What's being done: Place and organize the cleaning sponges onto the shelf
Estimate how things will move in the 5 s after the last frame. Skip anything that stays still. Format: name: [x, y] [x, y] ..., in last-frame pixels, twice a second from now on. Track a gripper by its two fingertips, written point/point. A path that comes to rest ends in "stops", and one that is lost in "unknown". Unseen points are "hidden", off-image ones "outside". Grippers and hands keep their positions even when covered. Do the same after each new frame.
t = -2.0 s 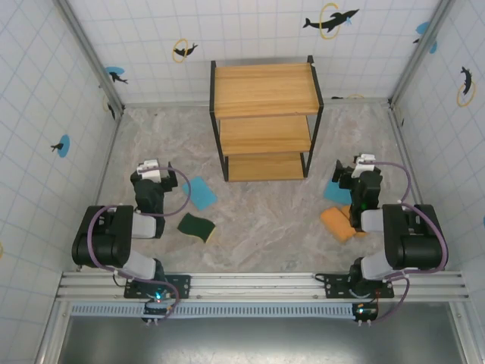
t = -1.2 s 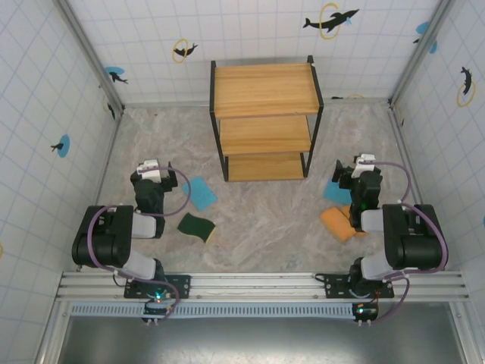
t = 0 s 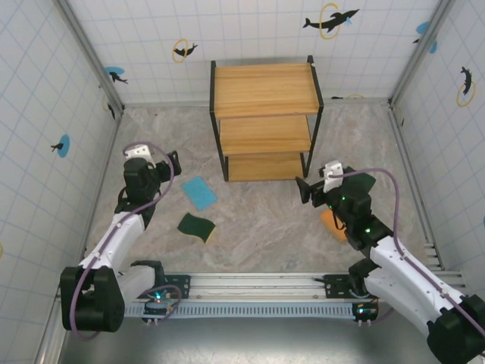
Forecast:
robot's left gripper: [152, 161]/[175, 153] [164, 170]/[185, 162] [163, 173]/[181, 162] [166, 176]/[183, 165] [167, 176]/[183, 165] [168, 177]/[183, 166] [170, 177]/[184, 166] [169, 176]/[184, 165] [170, 177]/[184, 166] [170, 175]/[184, 164] [168, 172]/[183, 161]
robot's right gripper: [297, 177]/[324, 166] [261, 207]/[282, 188] [231, 225]/[248, 201] [210, 233]/[225, 208] [202, 236]/[216, 212] [200, 238]/[214, 214] [198, 239]/[212, 215] [196, 239]/[209, 217] [197, 239]/[210, 217] [201, 237]/[215, 215] [199, 238]/[211, 218]

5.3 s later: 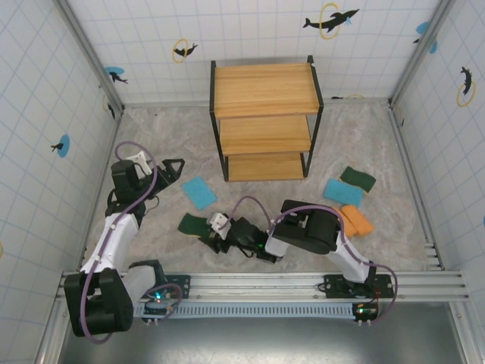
green and yellow scouring sponge: [196, 227] [196, 228] [195, 229] [213, 227] [242, 220] [264, 208] [278, 190] [282, 176] [281, 170] [283, 167] [285, 164]
robot's right gripper: [200, 237]/[210, 219] [202, 233]/[208, 222] [196, 235]/[203, 224] [217, 240]/[226, 229] [242, 228]/[253, 220] [262, 215]/[274, 210] [276, 198]/[290, 196] [278, 183]/[291, 182] [277, 176]/[290, 176] [280, 169]/[293, 169] [281, 167]/[293, 167]

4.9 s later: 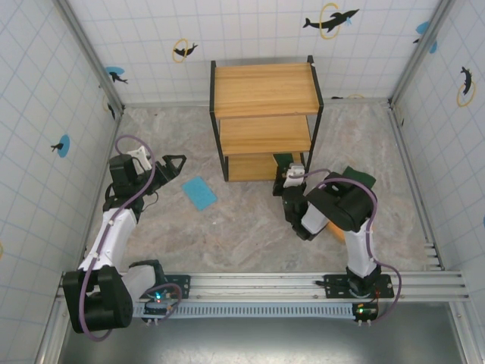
robot's right gripper: [280, 167]/[292, 167] [280, 168]/[293, 168] [280, 167]/[293, 168] [278, 168]/[292, 169] [280, 167]/[294, 169] [277, 163]/[291, 165] [277, 165]/[293, 167] [276, 164]/[294, 166] [276, 163]/[295, 165] [277, 168]/[299, 167] [285, 171]/[310, 165]

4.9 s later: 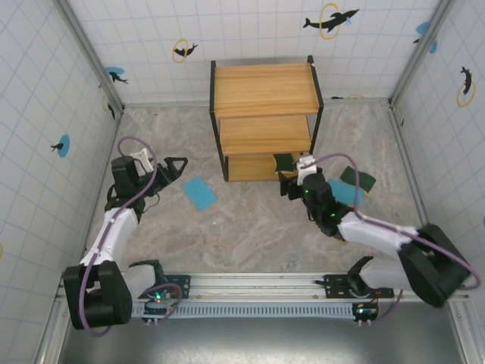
blue sponge: [343, 193] [343, 193] [343, 193] [343, 193] [341, 192] [340, 191] [330, 186] stops
robot's right gripper: [280, 172]/[305, 166] [347, 167]/[375, 176] [356, 175]/[374, 193] [351, 178]/[368, 196] [343, 181]/[361, 197] [337, 182]/[355, 197] [330, 175]/[349, 188] [338, 171]/[356, 184] [342, 166]/[358, 180] [343, 158]/[358, 173] [335, 158]/[352, 170]

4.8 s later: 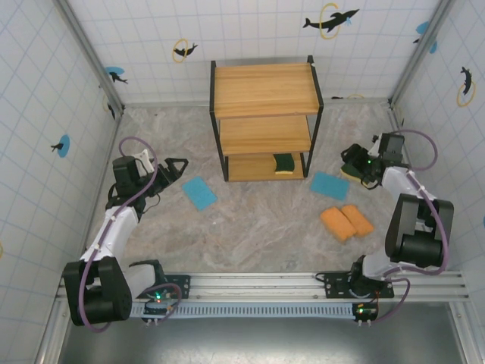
green and yellow scouring sponge: [358, 173] [358, 173] [361, 170] [364, 166] stops
robot's right gripper: [342, 153]/[359, 166] [326, 164]/[343, 175] [326, 162]/[343, 174] [330, 149]/[346, 163] [334, 144]/[349, 157] [345, 149]/[367, 158] [358, 163]/[379, 175] [355, 171]/[376, 181] [356, 173]/[376, 185] [356, 173]/[376, 185] [373, 156]/[393, 175]

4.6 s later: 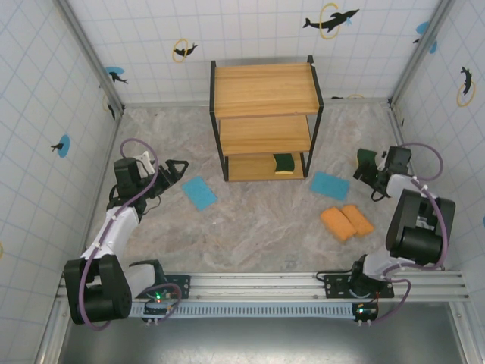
green and yellow scouring sponge: [366, 164] [366, 164] [366, 164] [366, 164] [366, 164] [365, 164] [365, 163] [364, 163] [363, 163] [356, 163] [341, 167]
robot's right gripper: [357, 171]/[378, 183] [372, 154]/[391, 174] [366, 156]/[389, 172] [359, 168]/[383, 181] [355, 164]/[379, 173] [354, 169]/[377, 177] [353, 170]/[373, 176] [354, 170]/[371, 176] [357, 172]/[368, 176] [348, 169]/[361, 173] [336, 185]/[349, 189]

